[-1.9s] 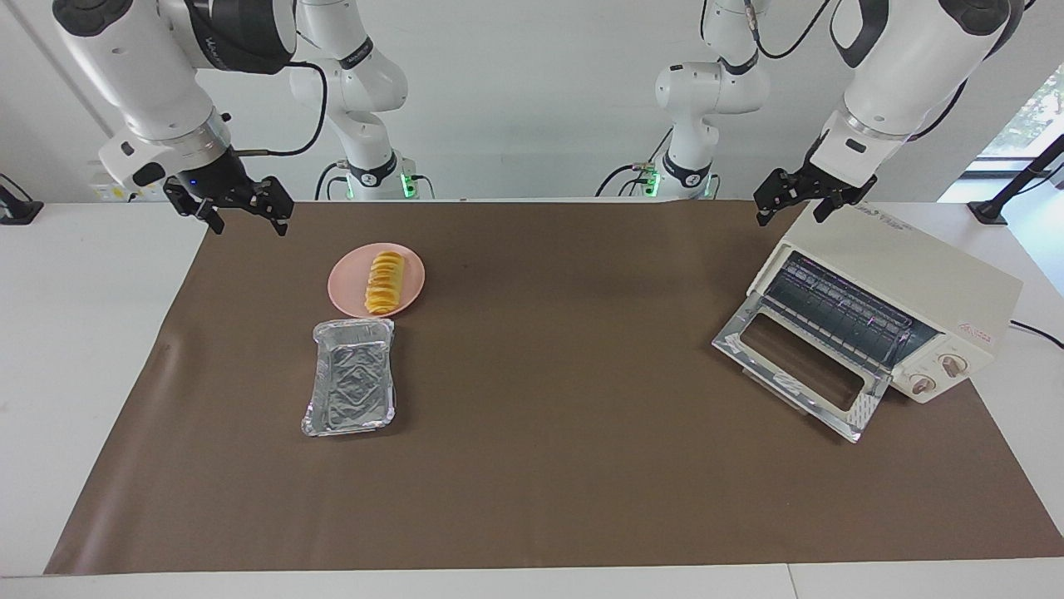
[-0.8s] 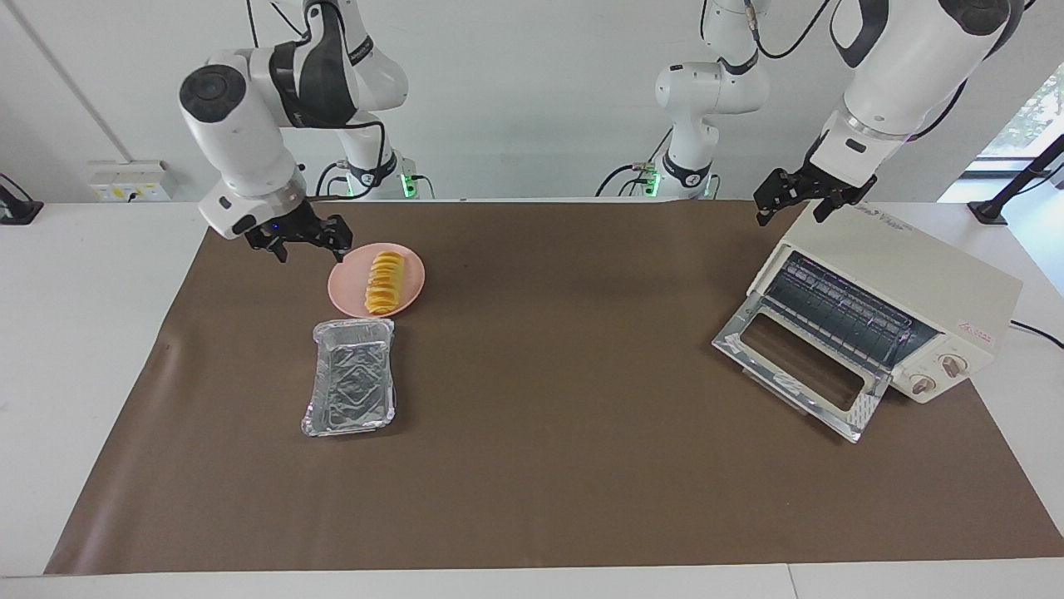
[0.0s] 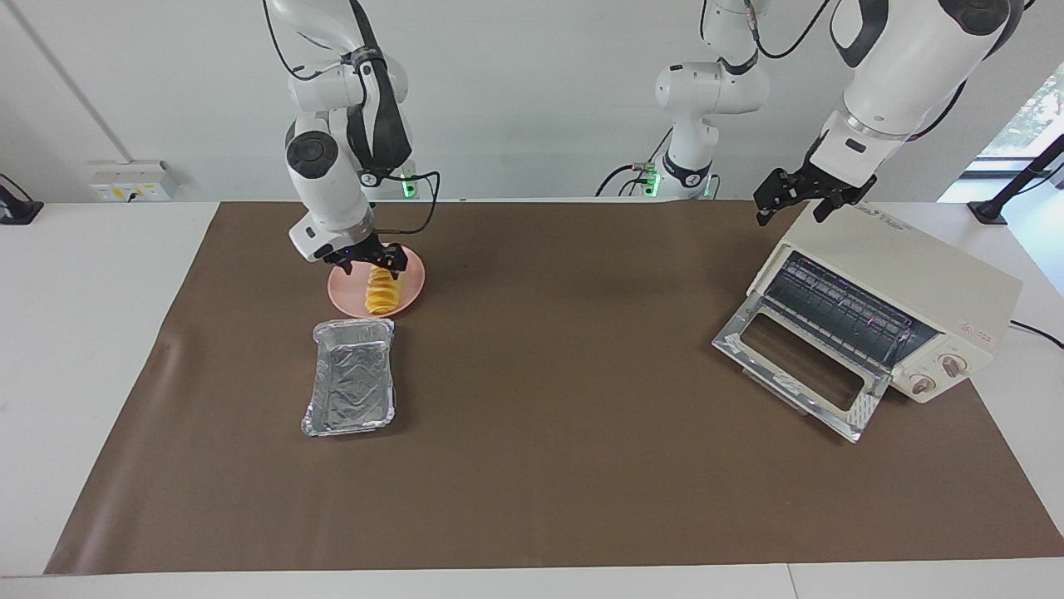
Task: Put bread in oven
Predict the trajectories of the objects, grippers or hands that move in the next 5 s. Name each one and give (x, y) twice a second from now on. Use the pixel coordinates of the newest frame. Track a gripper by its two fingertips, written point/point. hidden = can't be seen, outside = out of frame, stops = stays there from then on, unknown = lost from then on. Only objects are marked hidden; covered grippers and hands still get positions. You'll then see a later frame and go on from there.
yellow bread loaf: (384, 281) (384, 281) (385, 282) (367, 290) (335, 305) (347, 348) (357, 374) (361, 379) (361, 379) (357, 379) (369, 386)
robot's right gripper: (351, 272)/(394, 277) (359, 280)/(398, 285) (381, 286)/(391, 287) (370, 271)/(375, 272) (327, 322)/(332, 322) (347, 368)/(351, 368) (348, 369)/(361, 369) (310, 369)/(357, 370) (282, 366)/(328, 368) (306, 369)/(324, 370) (322, 378)/(323, 378)

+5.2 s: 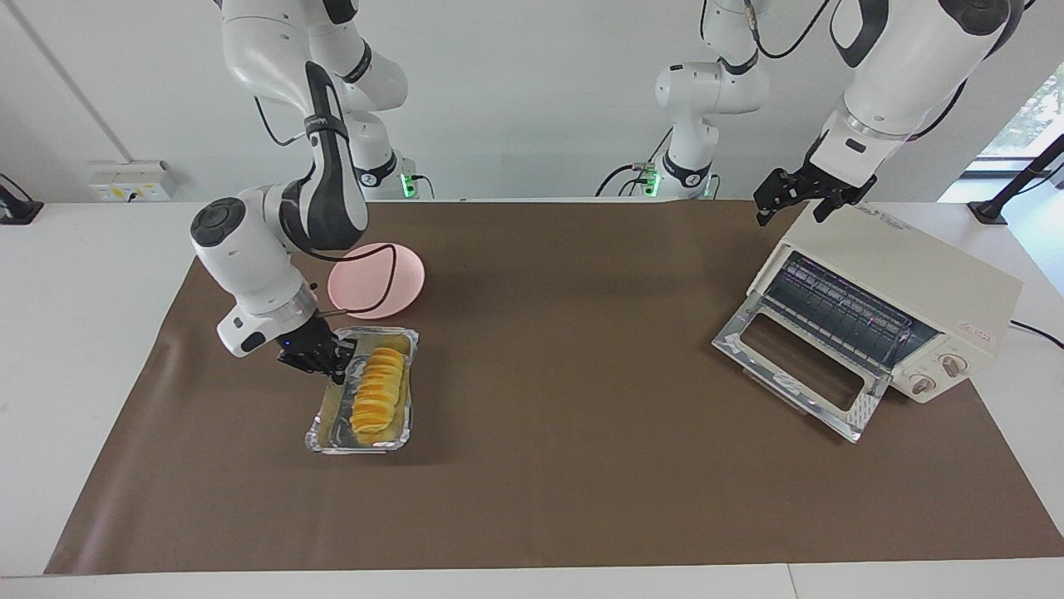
yellow bread loaf: (379, 391) (435, 386) (551, 384) (575, 391) (583, 395) stops
aluminium foil tray: (364, 389) (423, 385) (549, 383) (575, 391) (583, 394) stops
robot's left gripper: (766, 221)/(818, 217) (766, 221)/(818, 217) (766, 221)/(818, 217) (766, 221)/(818, 217) (766, 221)/(819, 217) (765, 221)/(819, 218) (700, 248)/(758, 250) (541, 317)/(595, 319) (509, 354)/(559, 355) (515, 371)/(564, 372) (520, 387)/(569, 387)
robot's right gripper: (344, 380)/(345, 380) (454, 365)/(455, 364) (531, 380)/(532, 380) (547, 383)/(548, 383) (539, 386)/(553, 385) (465, 364)/(518, 366) (288, 317)/(348, 318) (188, 281)/(247, 282) (249, 239)/(304, 241) (261, 245)/(317, 247) (240, 254)/(297, 258)

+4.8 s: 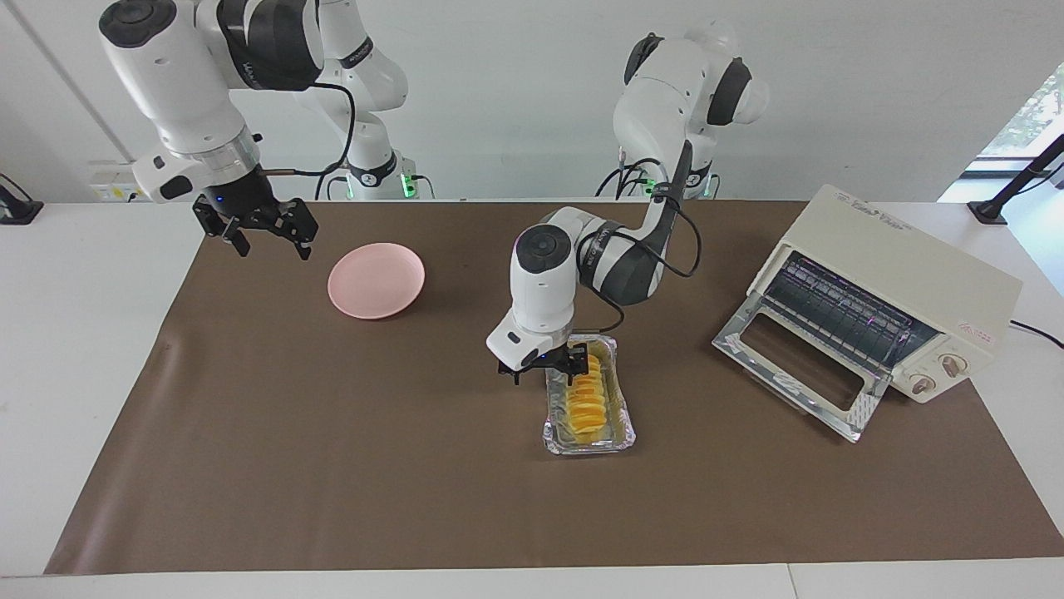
yellow bread loaf: (585, 396) (585, 396) (585, 396) (587, 394) (624, 382) (667, 370) (752, 363) (814, 354) (831, 333) (840, 310) (838, 308)
aluminium foil tray: (585, 394) (585, 394) (585, 394) (587, 393) (626, 383) (671, 373) (759, 365) (821, 359) (836, 338) (844, 315) (842, 311)
robot's left gripper: (519, 381)/(567, 381) (519, 389)/(567, 389) (521, 387)/(561, 387) (539, 390)/(543, 390) (558, 385)/(559, 385) (630, 378)/(631, 378) (728, 386)/(728, 385) (798, 384)/(798, 383) (811, 358)/(812, 358) (825, 333)/(825, 332) (819, 329)/(820, 329)

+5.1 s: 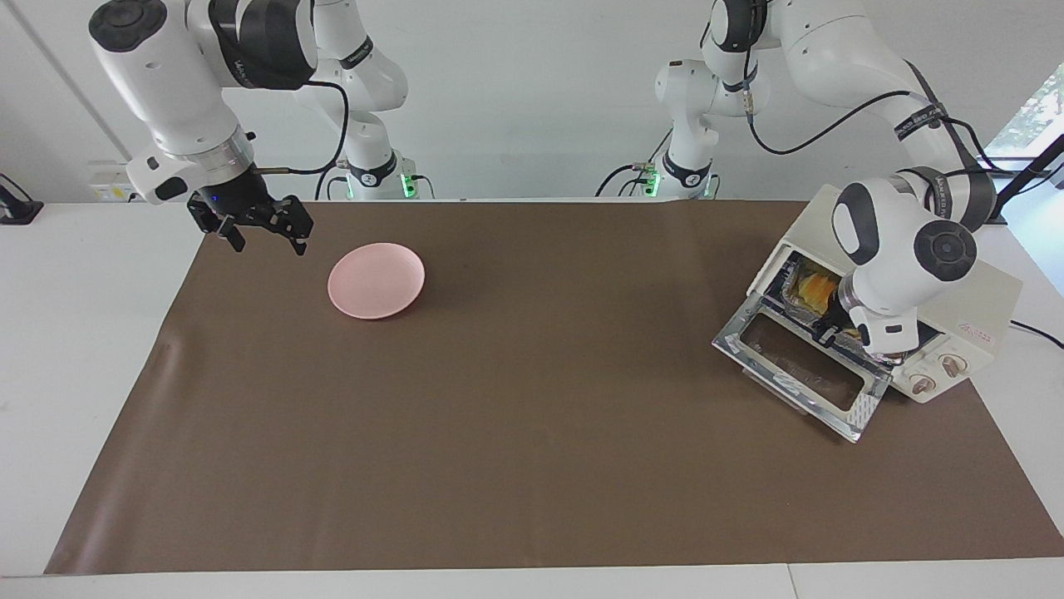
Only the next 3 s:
robot's left gripper: (820, 329)/(820, 328) (816, 339)/(835, 317) (837, 336)/(871, 302) (832, 274)/(882, 254) (812, 229)/(867, 220) (805, 216)/(862, 213) (803, 208)/(862, 210)

